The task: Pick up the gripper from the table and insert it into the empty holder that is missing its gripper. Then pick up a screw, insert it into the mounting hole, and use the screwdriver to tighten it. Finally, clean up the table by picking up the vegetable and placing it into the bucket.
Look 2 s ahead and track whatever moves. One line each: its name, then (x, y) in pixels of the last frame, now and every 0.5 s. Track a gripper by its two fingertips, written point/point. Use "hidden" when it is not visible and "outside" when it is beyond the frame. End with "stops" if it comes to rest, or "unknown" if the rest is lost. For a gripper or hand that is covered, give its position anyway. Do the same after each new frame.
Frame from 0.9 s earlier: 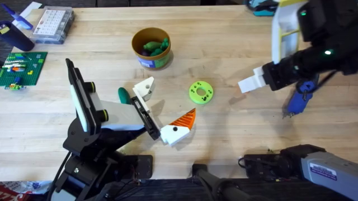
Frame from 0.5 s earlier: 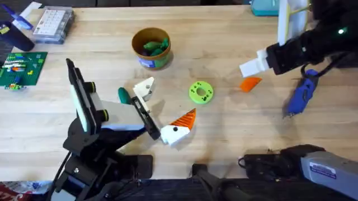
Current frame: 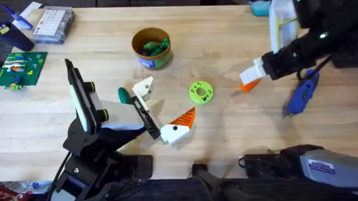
right gripper: (242, 80)/(246, 84) (237, 92)/(241, 92) (239, 89)/(244, 89) (245, 85)/(248, 87) (249, 83)/(250, 85)

